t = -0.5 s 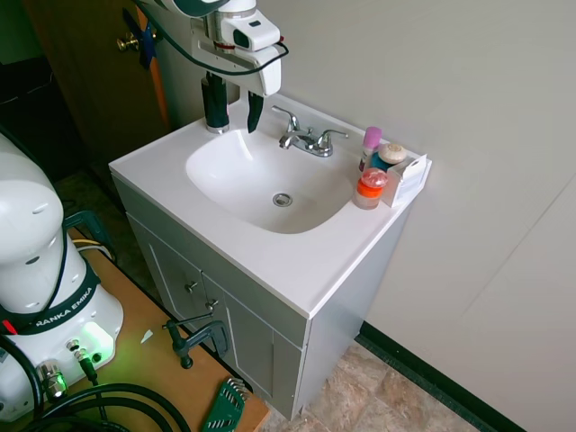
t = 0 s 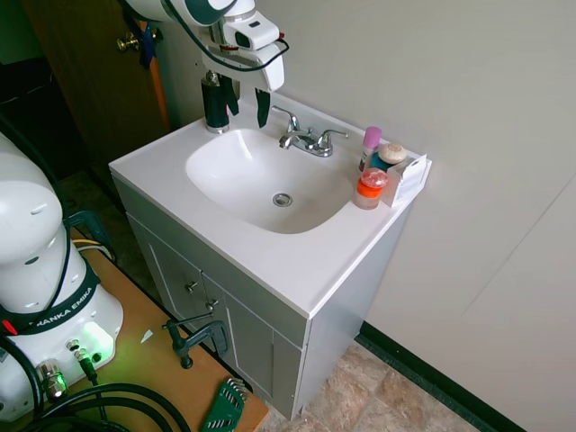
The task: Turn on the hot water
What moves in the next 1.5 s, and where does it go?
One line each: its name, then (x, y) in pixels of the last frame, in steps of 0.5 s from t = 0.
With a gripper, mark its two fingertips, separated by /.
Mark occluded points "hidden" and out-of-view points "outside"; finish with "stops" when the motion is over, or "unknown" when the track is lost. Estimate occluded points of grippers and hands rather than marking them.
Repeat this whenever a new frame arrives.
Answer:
robot gripper: (236, 114)/(261, 128) (265, 104)/(285, 114) (277, 110)/(296, 120) (281, 124)/(299, 135)

